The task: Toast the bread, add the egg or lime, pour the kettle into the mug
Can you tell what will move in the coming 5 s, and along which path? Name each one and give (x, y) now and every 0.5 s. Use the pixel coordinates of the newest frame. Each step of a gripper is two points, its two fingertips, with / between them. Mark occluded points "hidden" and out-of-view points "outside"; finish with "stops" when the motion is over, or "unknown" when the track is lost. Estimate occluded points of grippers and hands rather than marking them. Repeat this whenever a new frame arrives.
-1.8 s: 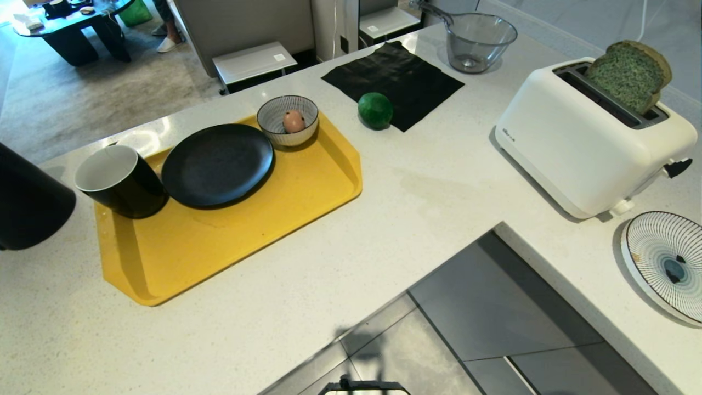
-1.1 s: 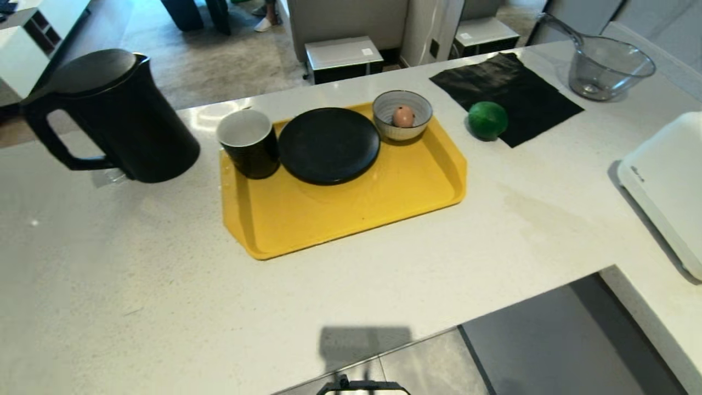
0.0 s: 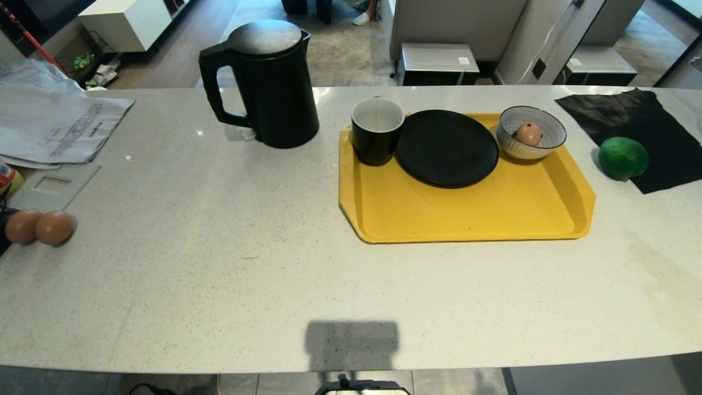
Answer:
green lime: (622, 158) (616, 162) (551, 142) (540, 139) (546, 149) (552, 166) (547, 180) stops

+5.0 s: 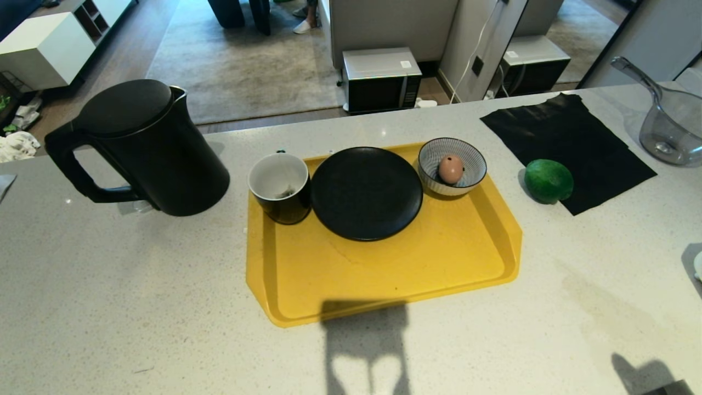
robot's right gripper: outside outside (603, 120)/(621, 112) (569, 140)/(604, 116) (558, 162)/(596, 134) (562, 184)/(606, 155) (553, 192)/(596, 161) (538, 182)/(581, 155) (528, 185)/(570, 160) (520, 186)/(560, 162) (514, 186)/(553, 162)

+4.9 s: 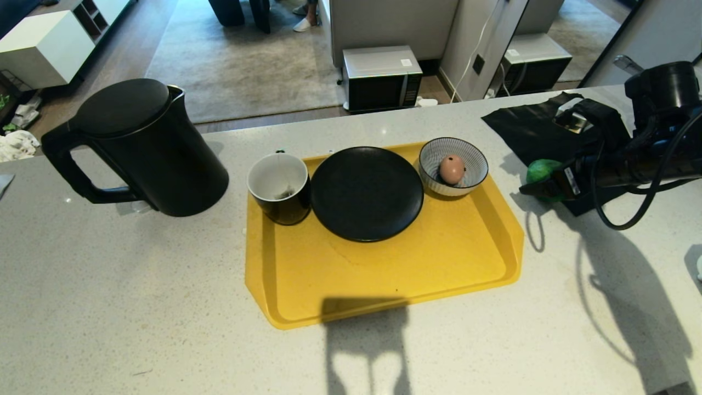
green lime: (550, 181) (550, 181) (549, 181) (548, 181) (571, 177) (600, 208) (578, 227) (518, 230) (498, 231) (490, 232) (482, 233)
robot's right gripper: (514, 186)/(554, 162) (511, 187)/(551, 164) (520, 182)/(545, 167) (521, 183)/(544, 170) (542, 176)/(568, 163) (572, 202)/(597, 184) (546, 234)/(567, 207) (480, 236)/(502, 206) (461, 246)/(481, 218) (452, 244)/(471, 217) (453, 240)/(472, 214)

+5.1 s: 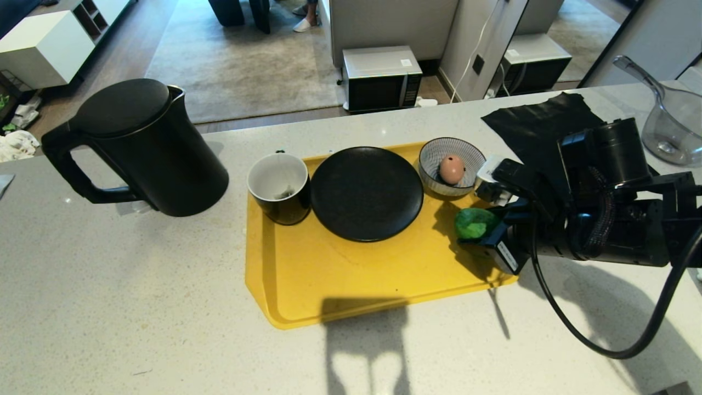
robot's right gripper: (454, 240)/(473, 214) (452, 244)/(479, 209) (469, 243)/(503, 200) (526, 230)/(571, 186) (626, 190)/(635, 183) outside outside outside outside outside outside

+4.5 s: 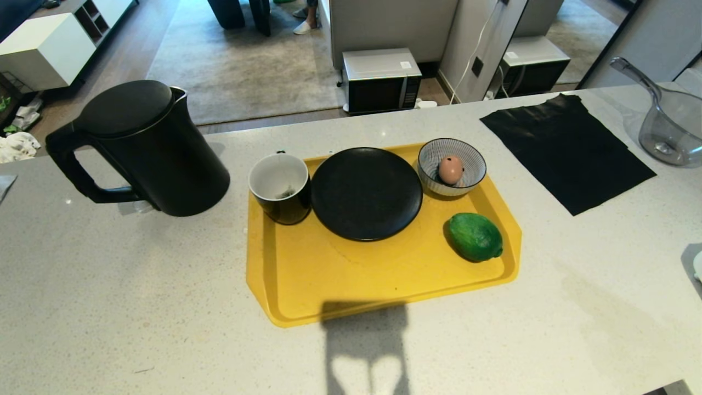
green lime: (475, 237) (475, 237) (475, 237) (475, 237) (475, 237) (475, 237) (475, 237) (475, 234) (461, 194) (438, 177) (394, 175)

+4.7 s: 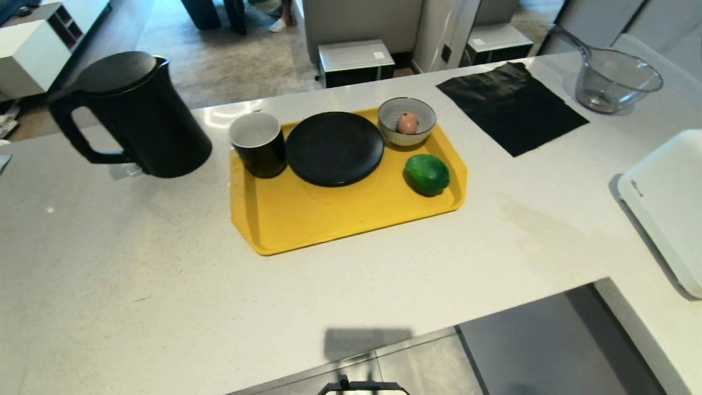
green lime: (427, 174) (366, 176) (305, 178) stops
greenish bread slice: hidden hidden (598, 98) (599, 97) (600, 97) (601, 97) (601, 97) (601, 97) (601, 96) (604, 94) (613, 84)
robot's right gripper: outside outside outside outside outside (632, 68)/(652, 70) (609, 83)/(654, 87) (607, 90)/(663, 94) (587, 82)/(642, 87) (589, 74)/(621, 77) (614, 62)/(618, 63)

